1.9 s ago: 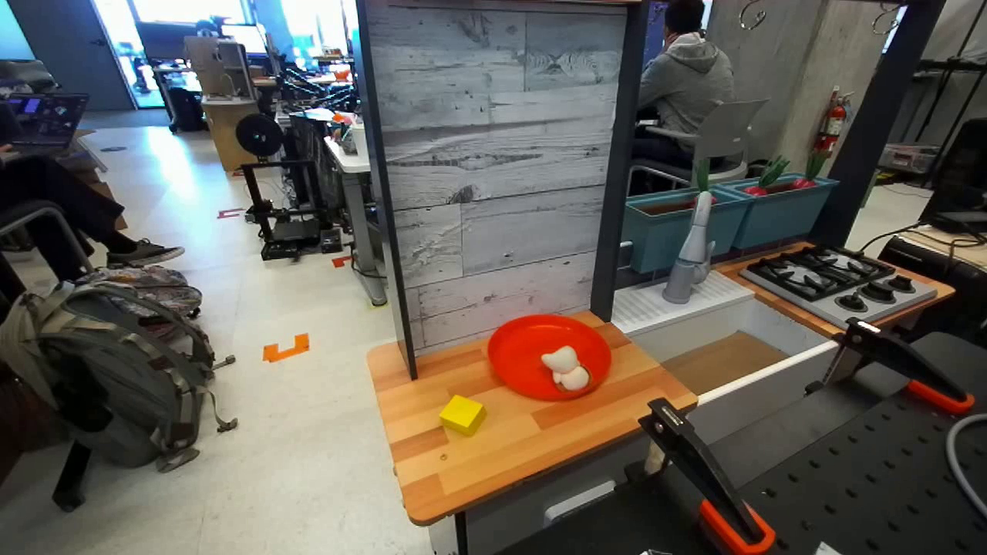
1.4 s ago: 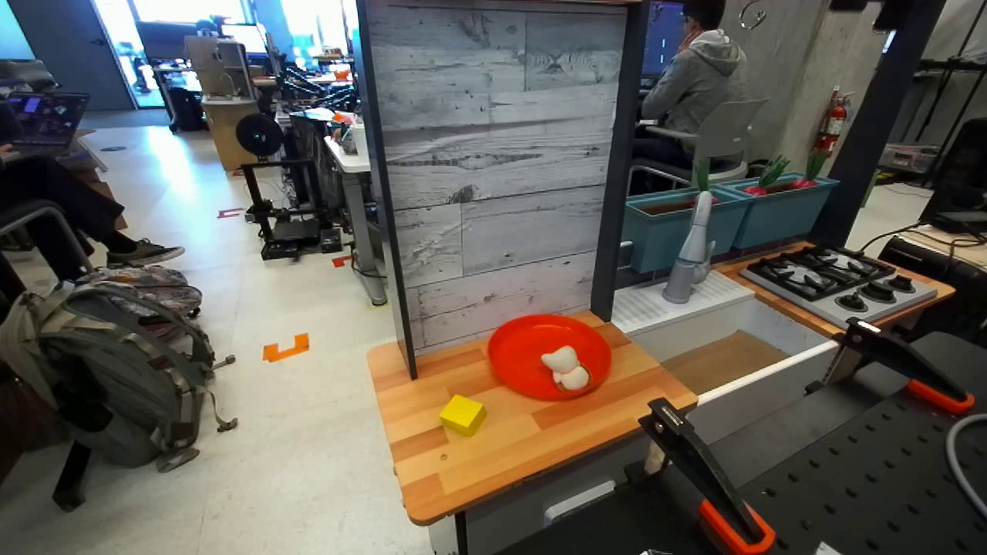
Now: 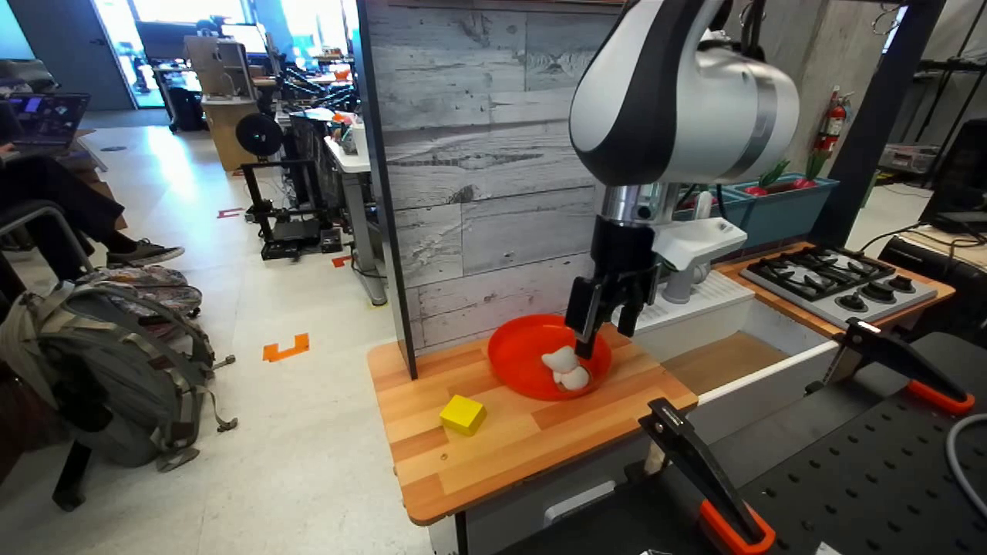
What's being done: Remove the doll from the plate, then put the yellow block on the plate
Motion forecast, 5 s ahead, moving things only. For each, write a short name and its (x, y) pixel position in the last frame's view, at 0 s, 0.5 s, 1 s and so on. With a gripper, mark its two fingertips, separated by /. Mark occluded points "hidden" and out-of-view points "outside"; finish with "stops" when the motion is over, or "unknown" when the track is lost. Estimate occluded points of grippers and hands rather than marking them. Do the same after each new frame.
white plush doll: (566, 368) (567, 368) (568, 368) (566, 370) (552, 379) (542, 390) (543, 410) (537, 415) (528, 413) stops
gripper: (624, 334)/(586, 356) (598, 340)/(560, 361) (579, 354)/(553, 369) (560, 359)/(554, 362) (536, 350)/(531, 353) (530, 382)/(525, 386) (535, 405)/(530, 408) (535, 399)/(520, 412) (549, 385)/(513, 414) stops

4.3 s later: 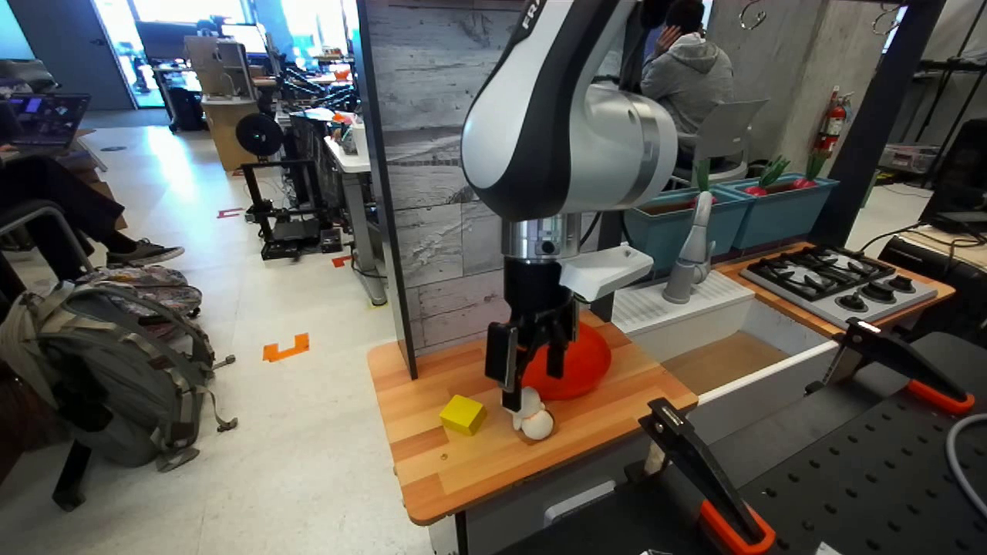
yellow block: (463, 415) (463, 415) (463, 415) (463, 415) (463, 415) (463, 413) (464, 411) (465, 392) (504, 357) (554, 342) (575, 350)
gripper: (554, 377)/(516, 407) (555, 378)/(516, 409) (530, 384)/(488, 414) (495, 378)/(446, 411) (484, 385)/(434, 423) (484, 399)/(448, 428) (478, 401)/(454, 420) (477, 387)/(451, 404) (514, 341)/(487, 355) (572, 338)/(546, 349) (589, 346)/(564, 357)

